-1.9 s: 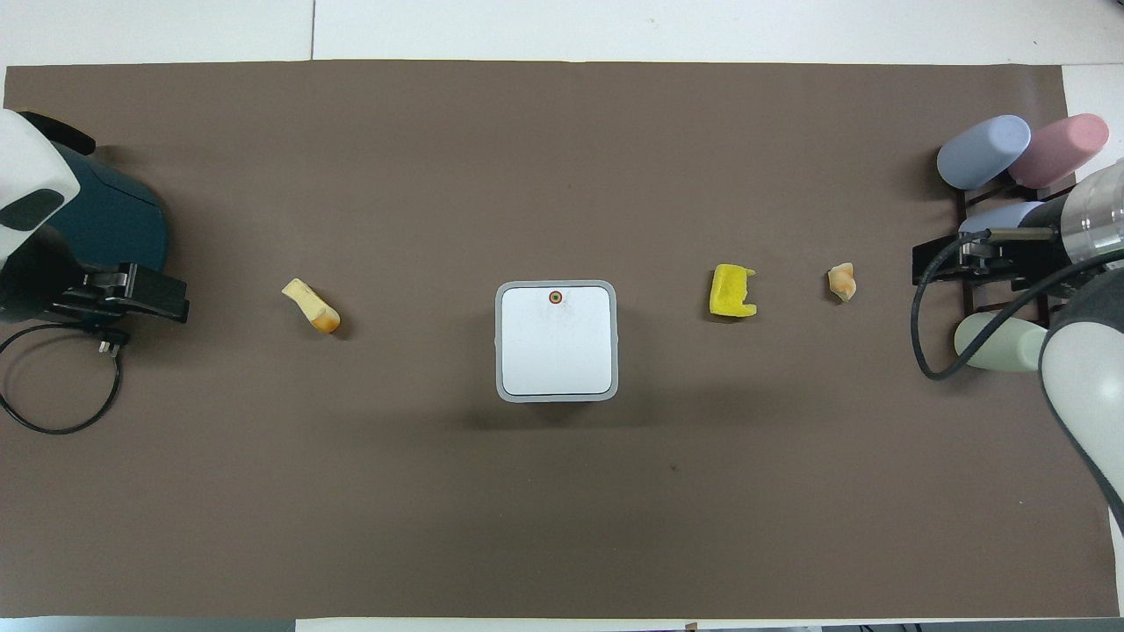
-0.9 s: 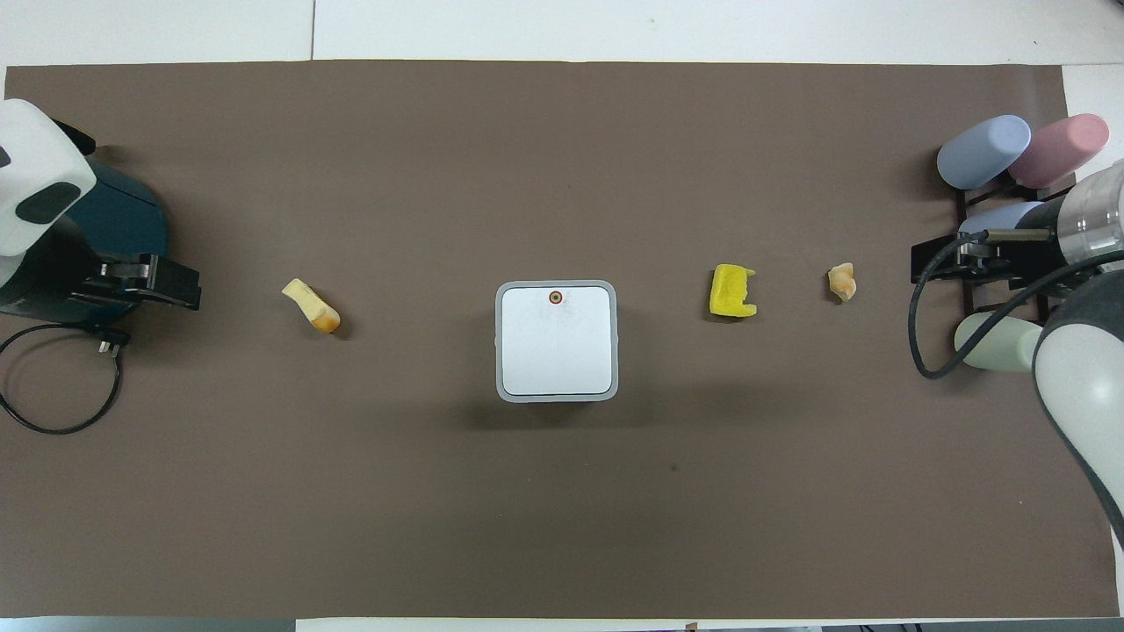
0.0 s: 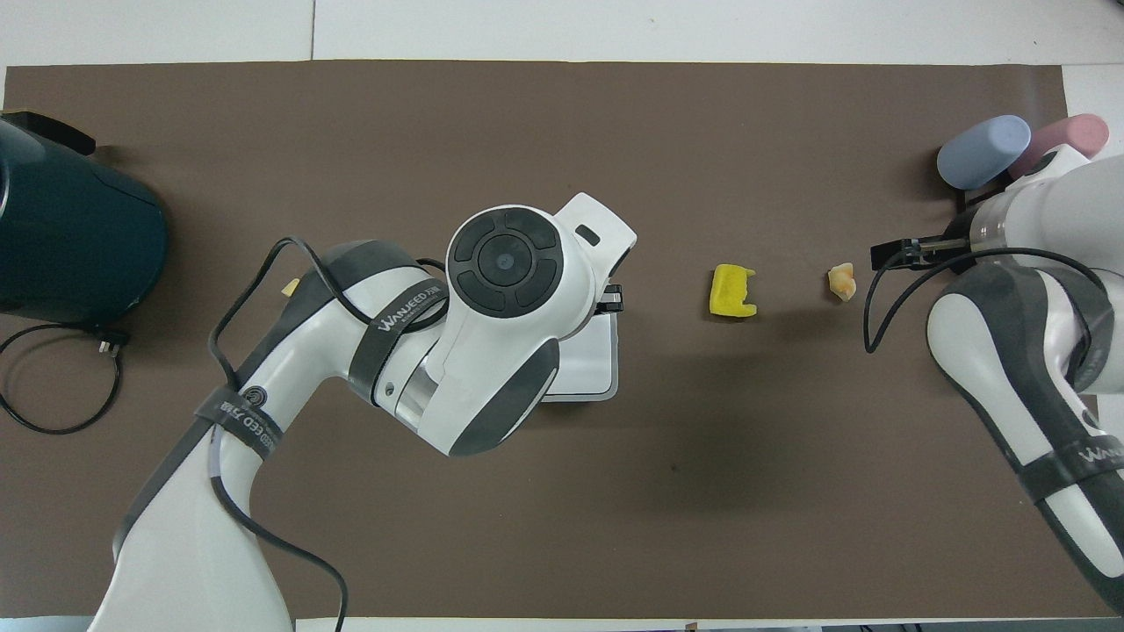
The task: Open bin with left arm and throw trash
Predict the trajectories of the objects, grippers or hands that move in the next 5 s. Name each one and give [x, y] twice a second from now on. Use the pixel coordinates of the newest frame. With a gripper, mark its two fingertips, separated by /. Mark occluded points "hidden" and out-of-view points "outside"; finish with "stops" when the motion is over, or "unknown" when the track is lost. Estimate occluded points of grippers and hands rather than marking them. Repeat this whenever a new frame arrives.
white bin lid: [557, 341] [557, 341] [557, 341] [557, 341] [557, 343] [557, 383] stops
small tan scrap: [843, 281] [843, 281] [843, 281] [844, 278] [830, 267] [780, 254] [627, 283] [577, 311] [584, 371] stops
pale yellow-orange scrap: [313, 305] [313, 305] [313, 305] [313, 305] hidden hidden [313, 305] [313, 305] [313, 305] [314, 302] [340, 226]
robot's left gripper: [568, 307]/[567, 307] [570, 303]/[569, 303] [564, 305]/[563, 305] [563, 305]/[562, 305] [554, 301]/[554, 301] [416, 270]/[413, 270] [313, 240]/[250, 255] [309, 247]/[266, 297] [324, 276]/[290, 328] [314, 290]/[306, 301] [320, 207]/[317, 211]
robot's right gripper: [950, 257]/[879, 262] [902, 275]/[839, 280] [881, 280]/[821, 287] [858, 286]/[833, 290] [834, 273]/[830, 273] [780, 262]/[776, 261] [624, 303]/[620, 302] [585, 332]/[570, 327] [636, 334]/[570, 310] [761, 282]/[694, 277] [764, 294]/[705, 296]

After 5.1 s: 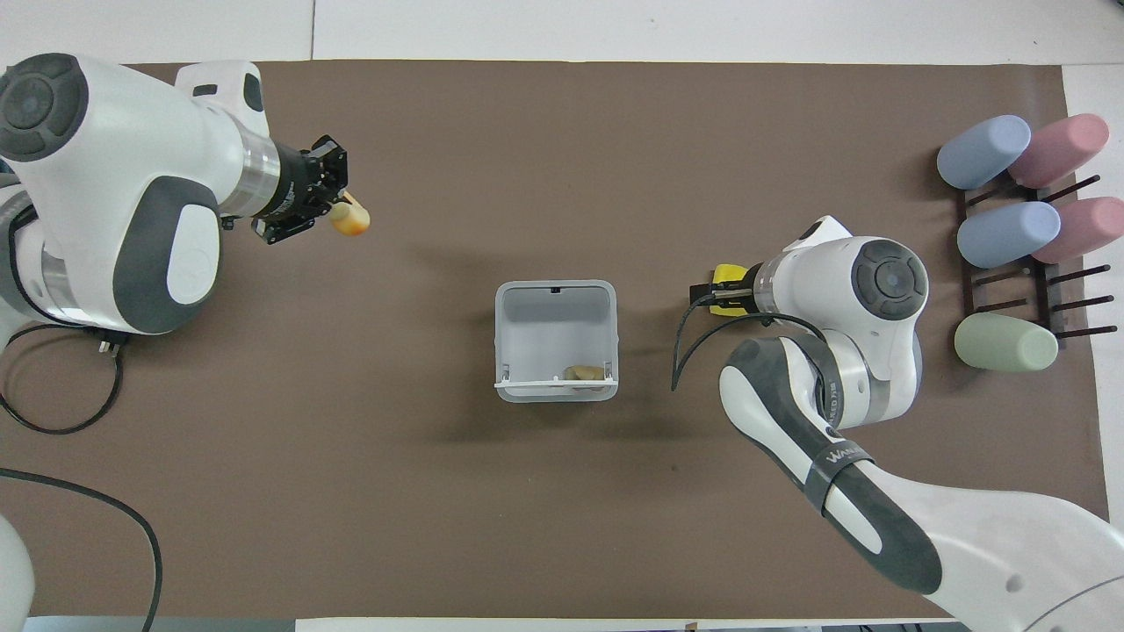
pale yellow-orange scrap: [346, 211] [511, 281] [544, 341] [534, 343] [547, 346] [575, 354] stops
bright yellow peel: [732, 291] [738, 289] [747, 270] [748, 251] [736, 240] [718, 237] [674, 253] [589, 302] hidden [553, 320] [553, 320]
robot's left gripper: [350, 197]/[347, 201] [516, 264]/[512, 266] [559, 342]/[555, 342] [577, 326]/[534, 329] [584, 307]/[515, 313] [563, 282]/[494, 292] [290, 206]/[206, 214] [205, 301]/[104, 301] [193, 279]/[99, 287] [185, 283]/[90, 290] [169, 296]/[71, 296]
robot's right gripper: [758, 297]/[700, 299] [742, 296]/[715, 299] [739, 282]/[736, 282] [744, 246]/[741, 246] [720, 244]/[717, 243] [716, 242]/[713, 241] [645, 252]/[642, 251] [559, 304]/[556, 303] [573, 329]/[541, 311] [641, 306]/[576, 274] [813, 233]/[742, 214]

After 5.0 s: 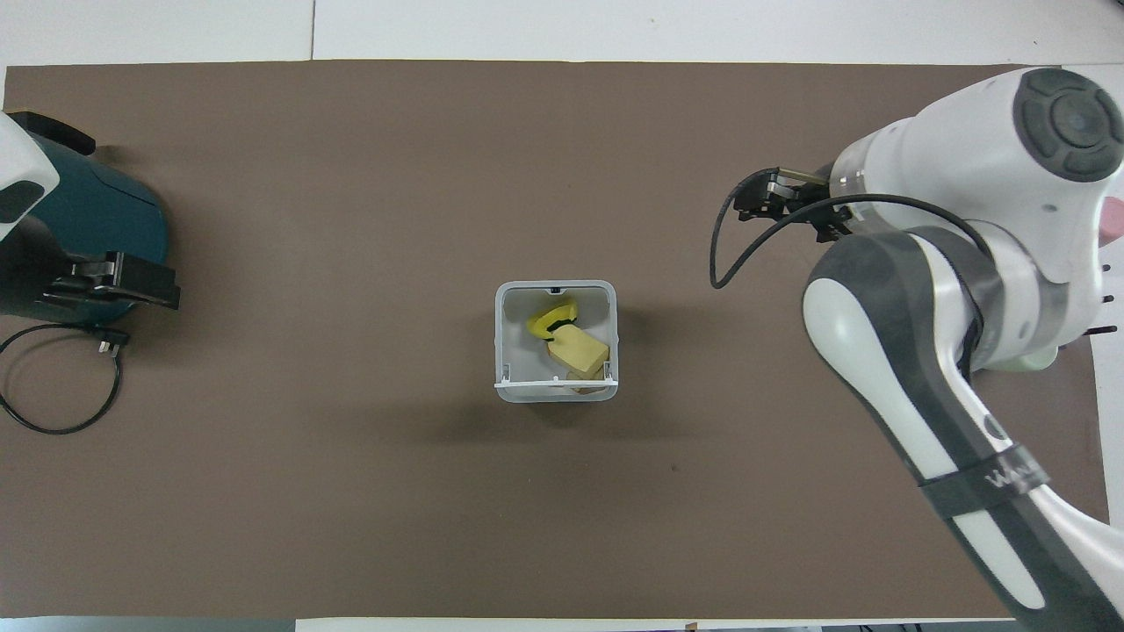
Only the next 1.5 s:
robot's right gripper: [822, 233]/[751, 214] [946, 235]/[867, 217] [1007, 243]/[915, 226] [1049, 261]/[953, 251]

